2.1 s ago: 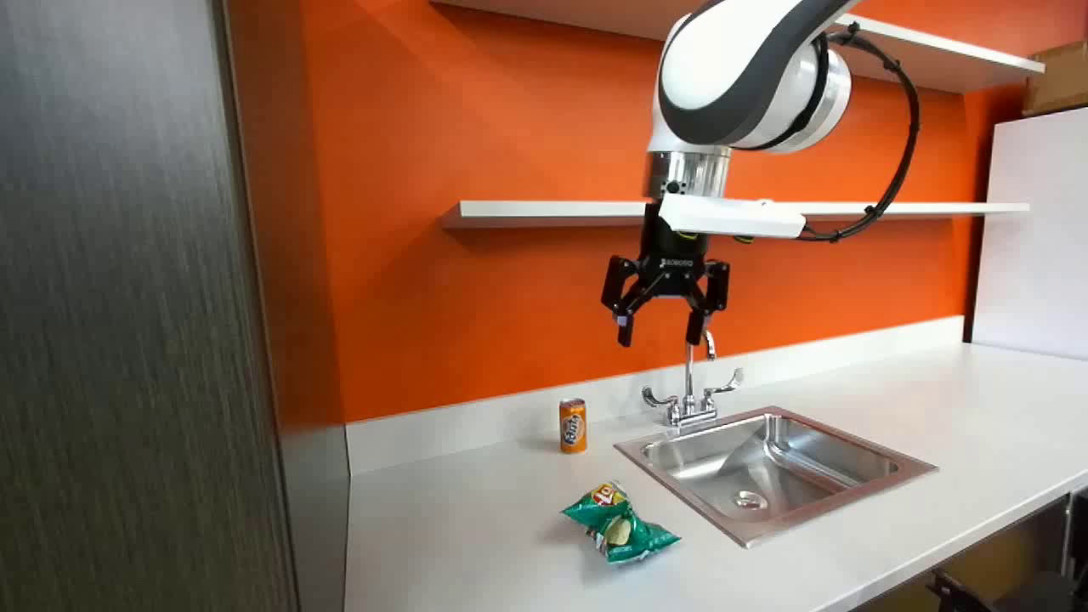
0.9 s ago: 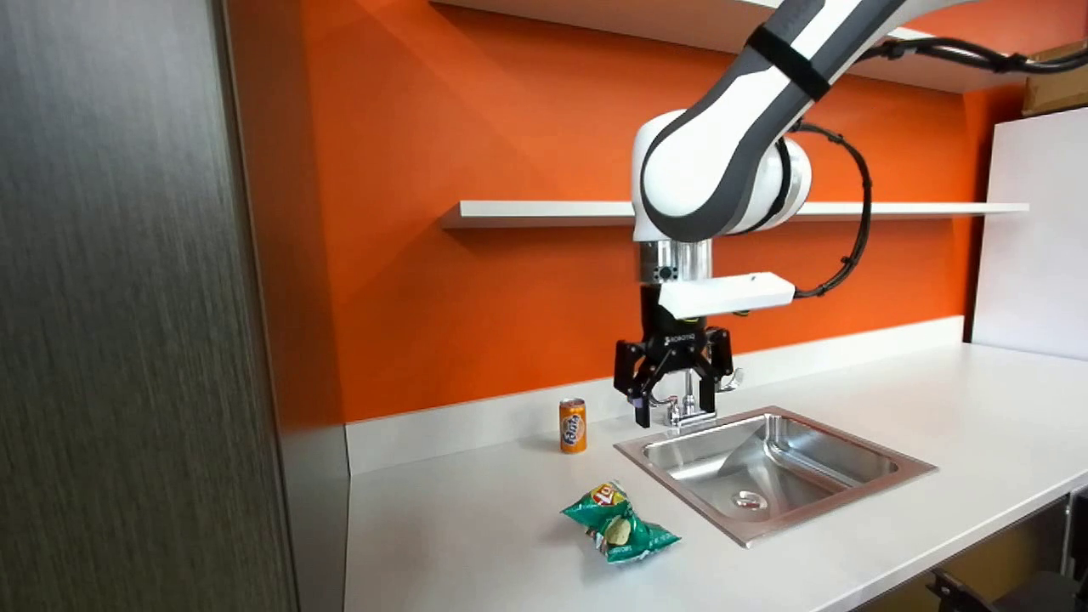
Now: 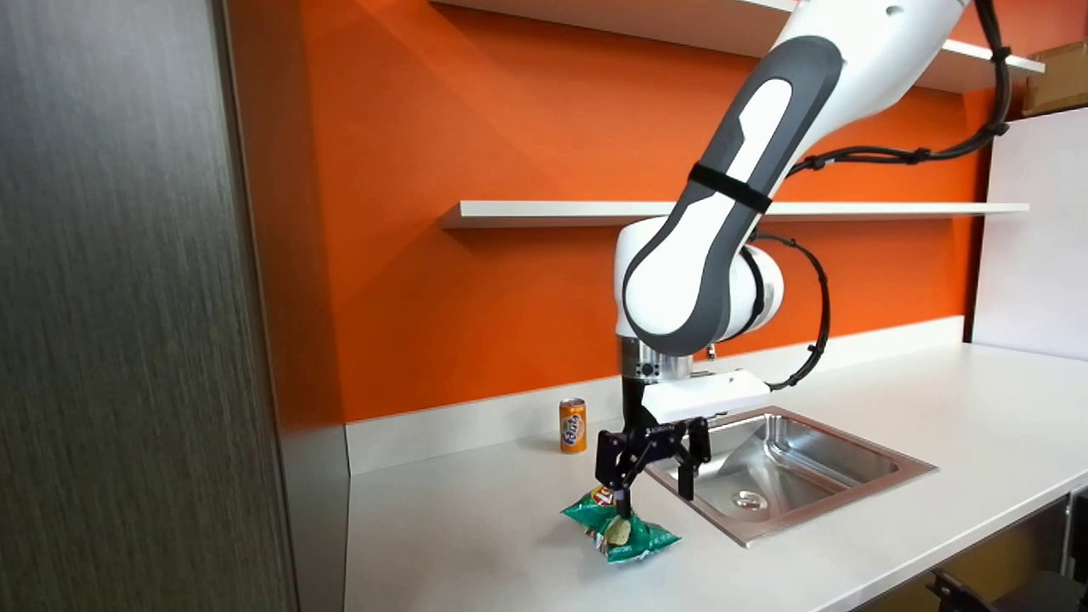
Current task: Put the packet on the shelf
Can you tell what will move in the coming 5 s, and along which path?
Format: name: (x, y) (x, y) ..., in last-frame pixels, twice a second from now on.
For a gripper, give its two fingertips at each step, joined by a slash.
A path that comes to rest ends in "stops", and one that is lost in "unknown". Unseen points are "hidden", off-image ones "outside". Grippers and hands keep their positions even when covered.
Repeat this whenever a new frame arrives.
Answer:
green chip packet: (619, 524) (619, 524) (619, 524) (619, 524) (619, 524) (618, 524) (615, 520) (611, 514) (602, 451) (594, 385) (578, 293)
gripper: (683, 494)/(628, 513) (655, 512)/(603, 530) (651, 504)/(602, 523) (646, 504)/(599, 524) (645, 505)/(598, 524) (634, 517)/(611, 527) (620, 517)/(617, 518) (615, 509)/(614, 509) (592, 466)/(591, 466) (596, 393)/(595, 394) (588, 290)/(587, 290)

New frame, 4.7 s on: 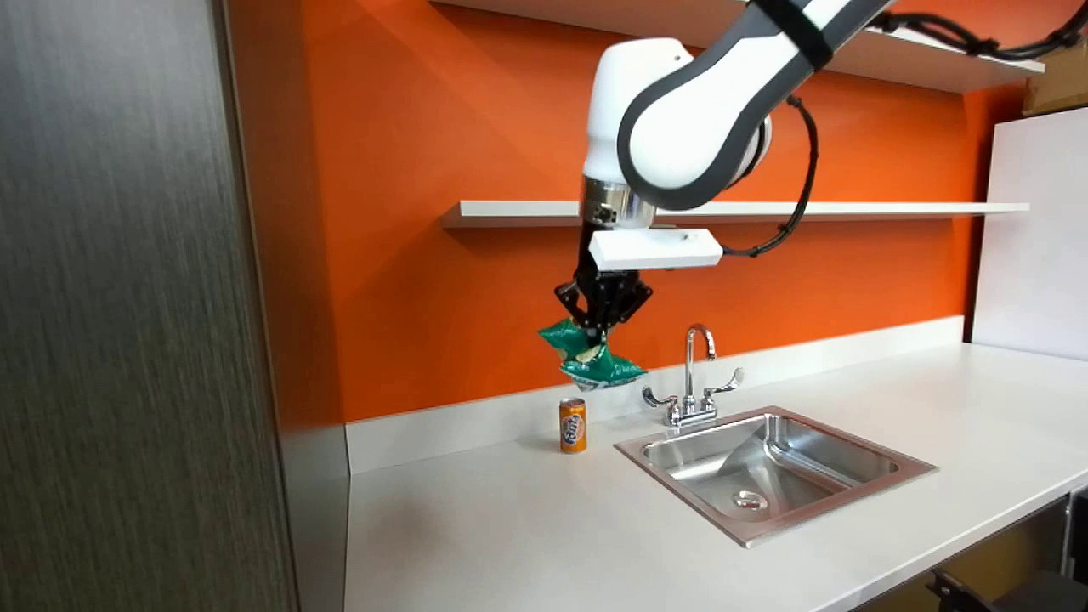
green chip packet: (590, 354) (567, 239) (550, 149) (539, 138) (526, 157) (513, 174) (506, 183) stops
gripper: (596, 348)/(595, 348) (576, 235)/(575, 235) (558, 140)/(557, 140) (546, 129)/(545, 129) (531, 152)/(530, 152) (517, 171)/(517, 171) (523, 179)/(506, 178) (541, 161)/(498, 159) (550, 133)/(503, 130) (572, 136)/(520, 132) (630, 173)/(569, 176)

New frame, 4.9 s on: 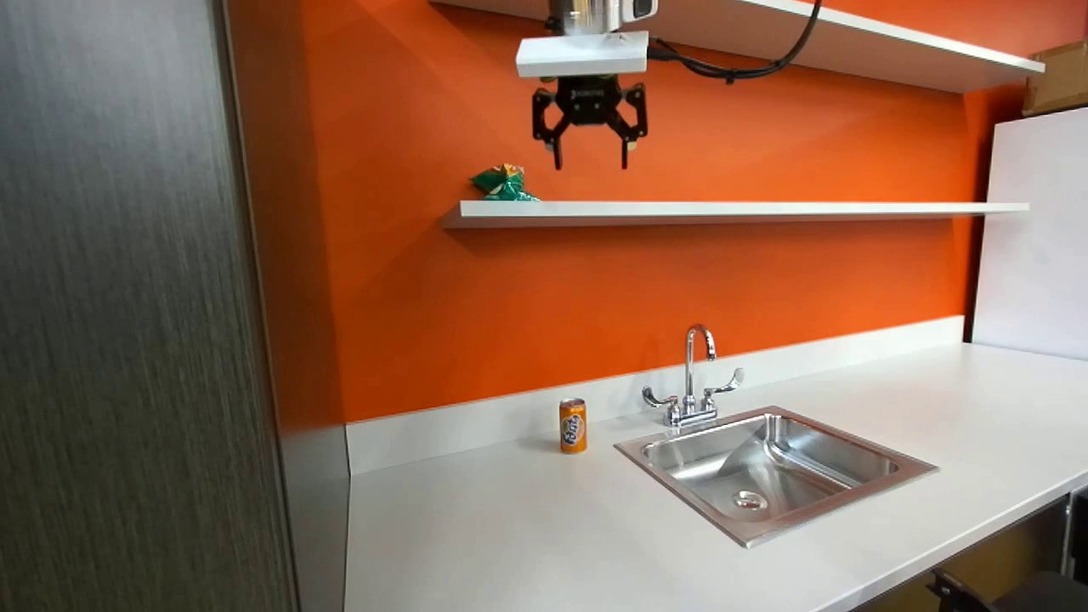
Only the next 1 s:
gripper: (623, 165)/(562, 167) (651, 247)/(586, 250) (658, 322)/(602, 326)

